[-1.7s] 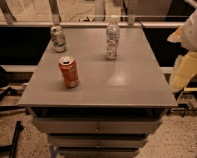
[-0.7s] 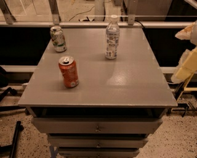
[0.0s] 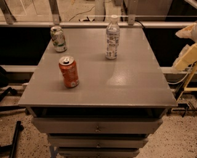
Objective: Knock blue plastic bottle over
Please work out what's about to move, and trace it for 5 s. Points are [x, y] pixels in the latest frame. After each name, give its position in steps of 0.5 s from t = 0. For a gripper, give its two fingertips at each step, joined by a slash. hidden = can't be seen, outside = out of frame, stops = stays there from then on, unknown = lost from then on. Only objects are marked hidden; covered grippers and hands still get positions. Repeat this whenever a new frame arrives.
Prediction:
robot gripper with yellow fingers: [172, 71]/[177, 34] [171, 70]/[176, 34] [162, 66]/[168, 32] [149, 63]/[156, 31] [141, 64]/[149, 33] [138, 62]/[147, 32] [135, 55]/[145, 27] [128, 50]/[139, 24] [119, 47]/[129, 22] [114, 47]/[124, 24] [111, 46]/[121, 25]

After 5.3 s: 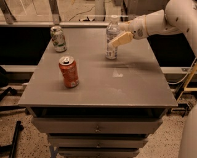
clear plastic water bottle: [112, 39] [112, 38] [111, 37] [112, 37] [114, 39] [113, 46] [113, 53] [111, 56] [110, 57] [110, 56] [109, 55]
robot gripper with yellow fingers: [110, 45]/[119, 26] [108, 41]/[114, 30] [107, 39]/[112, 30] [108, 41]/[112, 30] [110, 44]/[112, 32] [109, 51]/[111, 39] [109, 58]/[109, 45] [107, 62]/[108, 49] [106, 63]/[107, 50] [105, 63]/[106, 49] [104, 62]/[105, 47]

